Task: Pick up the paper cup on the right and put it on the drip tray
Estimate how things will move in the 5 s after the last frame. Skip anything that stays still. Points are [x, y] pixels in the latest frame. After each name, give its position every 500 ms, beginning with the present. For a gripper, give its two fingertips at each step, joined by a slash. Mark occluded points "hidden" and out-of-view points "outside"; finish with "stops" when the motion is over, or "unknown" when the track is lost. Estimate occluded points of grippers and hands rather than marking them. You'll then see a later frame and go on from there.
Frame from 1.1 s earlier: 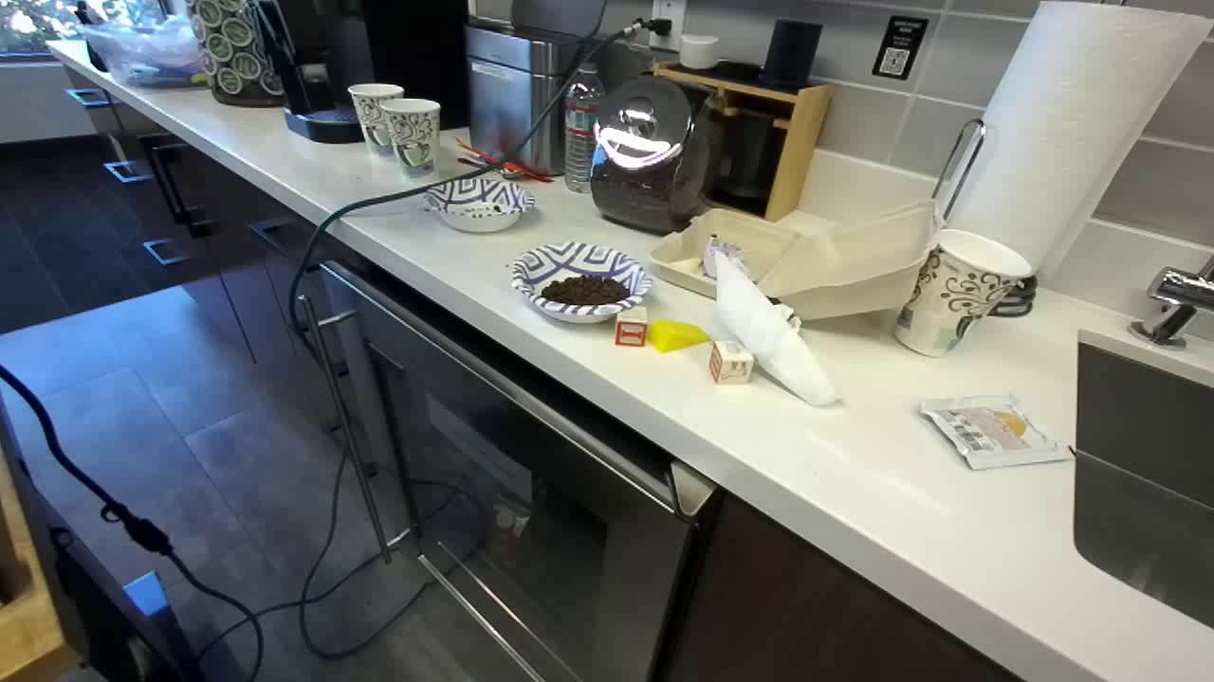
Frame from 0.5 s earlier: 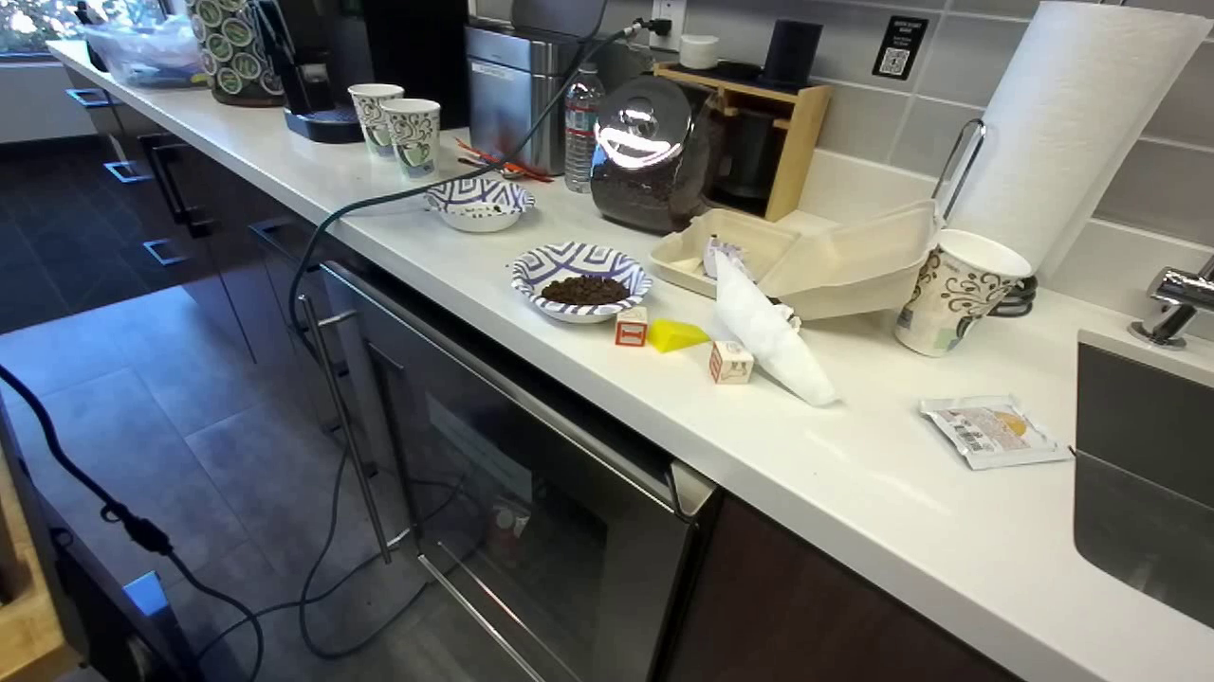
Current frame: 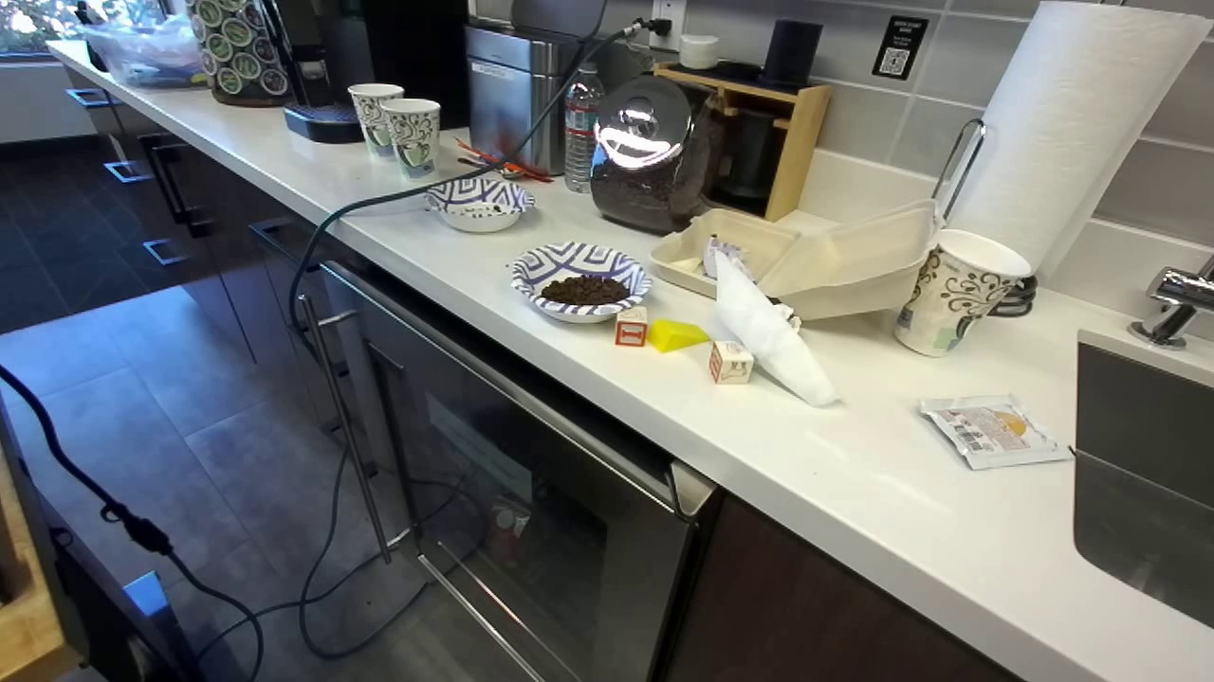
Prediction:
black robot gripper: [303, 102]/[343, 87] [322, 93]/[361, 80] [345, 97]/[382, 84] [371, 109]/[398, 95] [387, 123]/[400, 109] [394, 121]/[400, 115] [407, 89]/[413, 83] outside outside outside outside

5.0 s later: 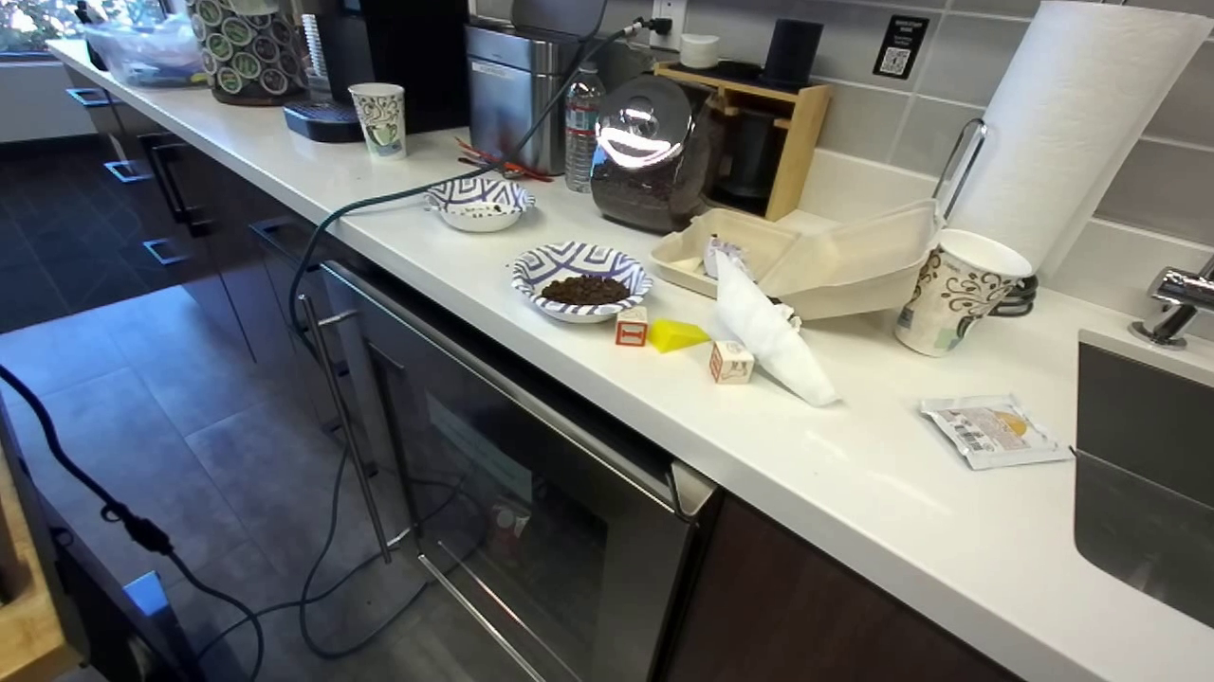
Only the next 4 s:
patterned paper cup: hidden [251, 15] [275, 53] [288, 63] [300, 74] [310, 76] stops
black robot gripper: outside outside [281, 28]/[286, 23] [293, 40]/[298, 35] [304, 52]/[310, 46] [313, 56]/[319, 50] [320, 53]/[325, 48] [316, 53]/[327, 53] [303, 36]/[334, 40]

